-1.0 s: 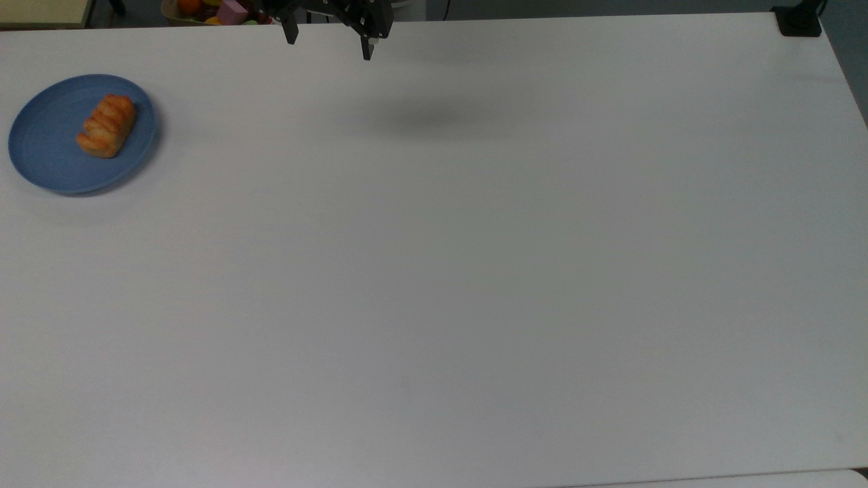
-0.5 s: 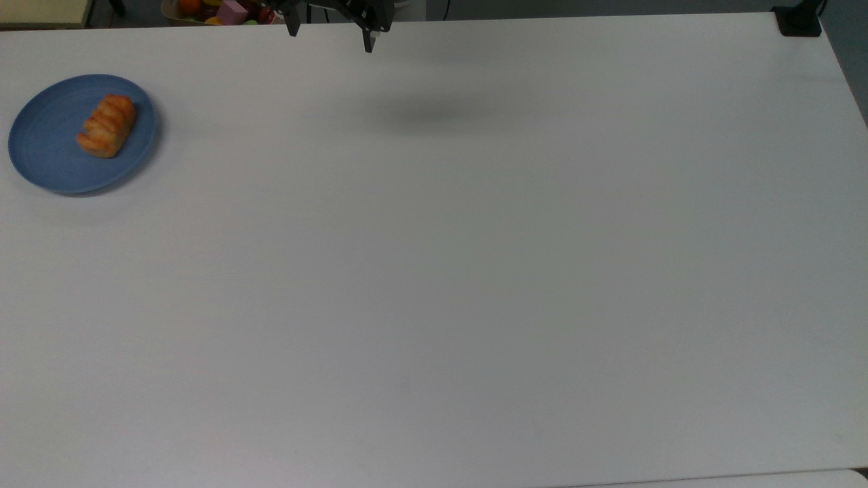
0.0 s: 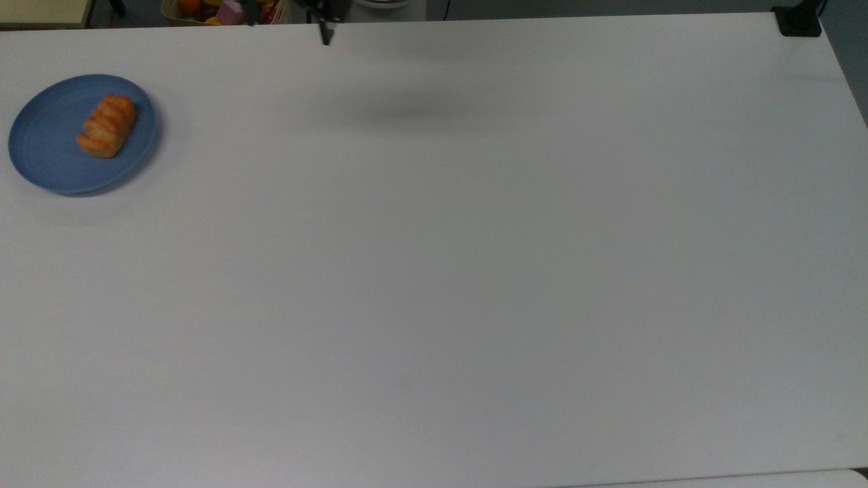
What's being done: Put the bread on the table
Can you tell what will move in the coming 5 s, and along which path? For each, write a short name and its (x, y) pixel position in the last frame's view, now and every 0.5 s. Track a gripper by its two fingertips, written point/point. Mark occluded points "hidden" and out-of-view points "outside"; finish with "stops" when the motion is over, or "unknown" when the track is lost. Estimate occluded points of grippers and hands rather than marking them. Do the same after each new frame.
golden brown bread: (107, 126) (107, 126) (107, 126) (107, 126) (107, 127) (103, 124) (92, 106) (166, 80) (264, 78) (324, 99) (351, 122)
gripper: (258, 25)/(326, 42) (132, 18)/(200, 34) (65, 77)/(126, 93) (71, 87)/(126, 101) (89, 112)/(128, 123) (106, 119)/(113, 120) (89, 103)/(95, 105) (162, 58)/(169, 59) (272, 63)/(279, 64) (326, 84)/(333, 83) (348, 115)/(353, 115)

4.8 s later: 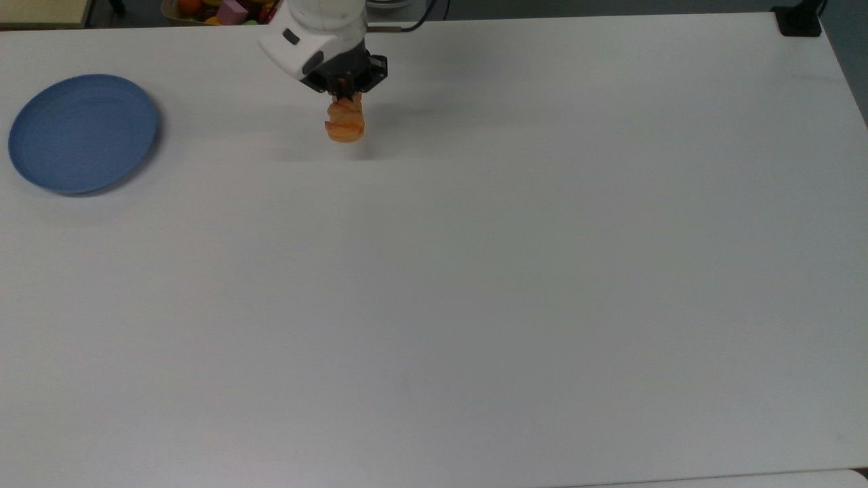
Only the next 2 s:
golden brown bread: (346, 114) (356, 131) stops
gripper: (343, 102)/(349, 102) (354, 121)/(360, 122) (332, 123)/(378, 126) (324, 120)/(378, 125) (295, 83)/(360, 94)

